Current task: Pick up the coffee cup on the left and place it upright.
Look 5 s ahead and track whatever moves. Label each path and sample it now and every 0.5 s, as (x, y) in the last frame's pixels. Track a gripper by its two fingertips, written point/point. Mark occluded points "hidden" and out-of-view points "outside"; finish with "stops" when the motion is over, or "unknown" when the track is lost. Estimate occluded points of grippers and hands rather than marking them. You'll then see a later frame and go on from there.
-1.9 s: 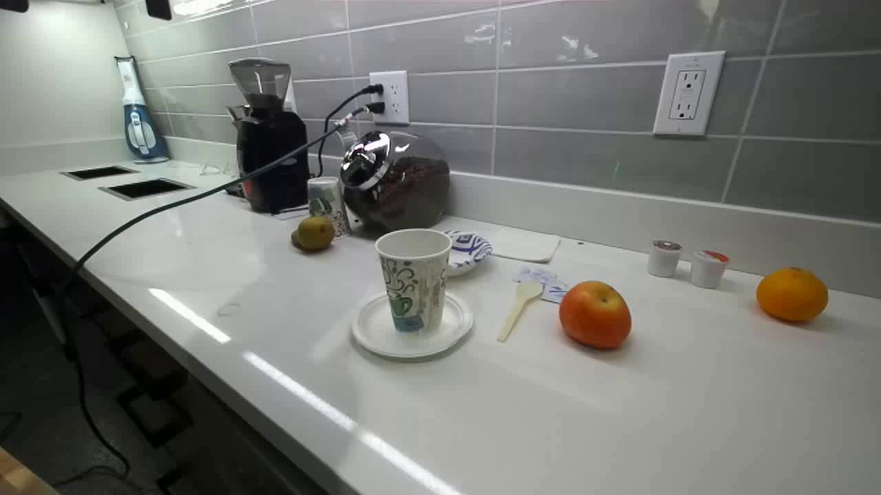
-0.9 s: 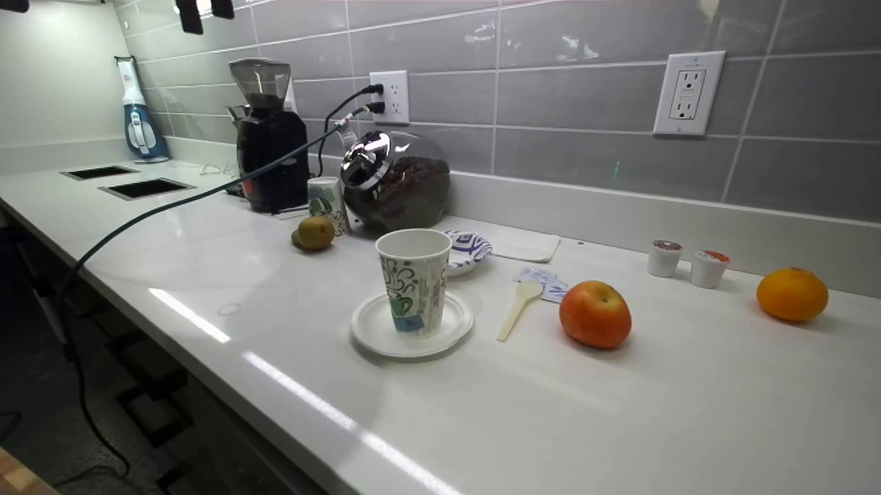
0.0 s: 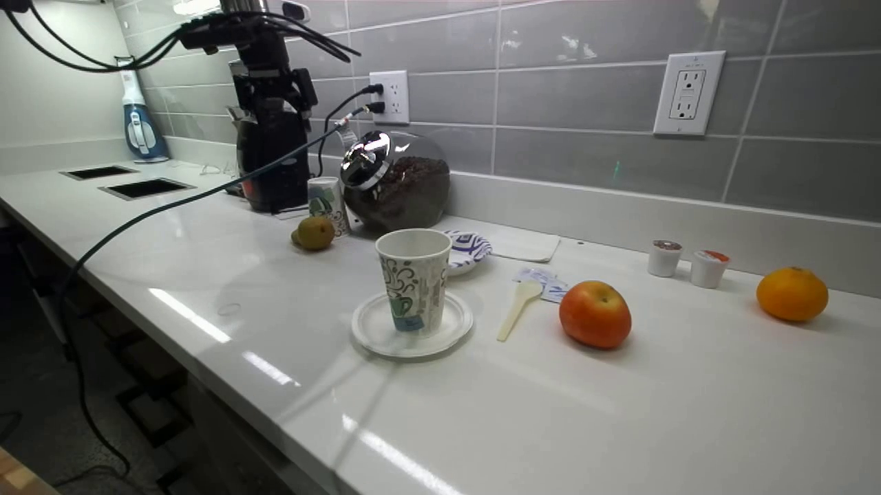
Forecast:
patterned paper coffee cup: (326, 206) (326, 206) (326, 206) (326, 206) (326, 206) (323, 202) (319, 197) (313, 188) (301, 169) (288, 162) (302, 184)
gripper: (306, 131)/(269, 132) (314, 148)/(279, 148) (324, 164)/(291, 163) (311, 178)/(289, 178) (317, 178)/(302, 178) (316, 181)/(306, 182) (307, 179)/(307, 180) (293, 159)/(292, 159) (279, 142)/(278, 142) (262, 135)/(262, 136) (277, 157)/(276, 158)

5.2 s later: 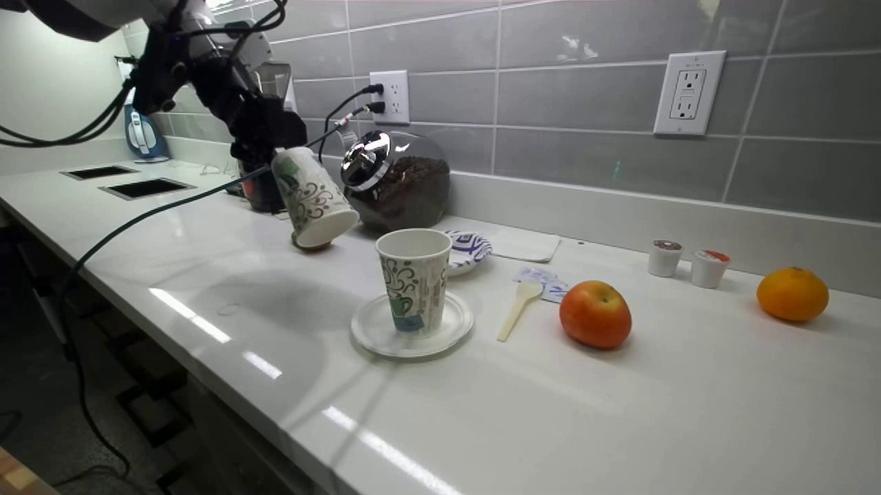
patterned paper coffee cup: (312, 198) (310, 219) (308, 240) (309, 257) (327, 257) (344, 256) (357, 256) stops
gripper: (290, 175)/(289, 176) (304, 214)/(303, 215) (293, 230)/(292, 231) (303, 232)/(301, 233) (309, 221)/(296, 229) (290, 193)/(266, 193) (302, 180)/(270, 168) (315, 164)/(272, 139) (325, 167)/(280, 134) (351, 194)/(302, 162) (393, 215)/(337, 185)

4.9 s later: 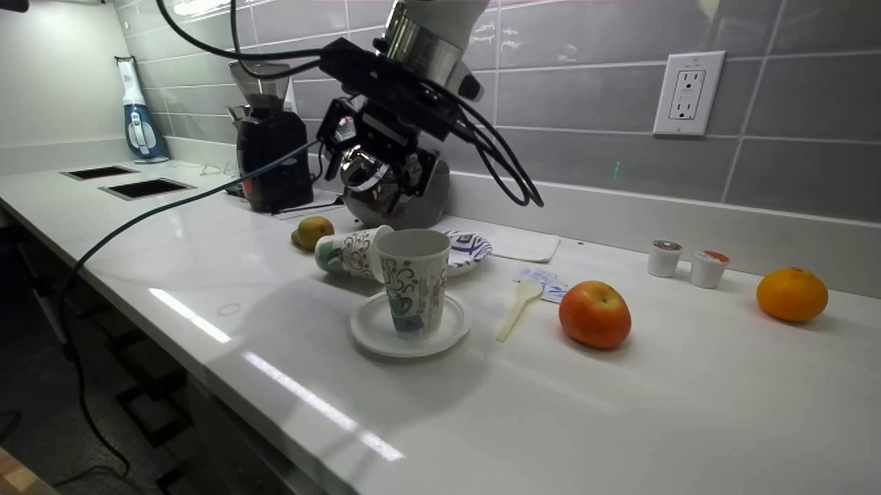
patterned paper coffee cup: (357, 256) (357, 256) (357, 256) (357, 255) (357, 248) (358, 233) (334, 207) (325, 195) (336, 208) (342, 229) (344, 250)
gripper: (389, 213)/(333, 183) (398, 227)/(353, 205) (392, 241)/(353, 221) (376, 246)/(350, 231) (362, 233)/(358, 230) (350, 217)/(346, 215) (322, 187)/(317, 185) (306, 175)/(302, 175) (320, 189)/(316, 189) (332, 215)/(328, 216) (337, 208)/(312, 211)

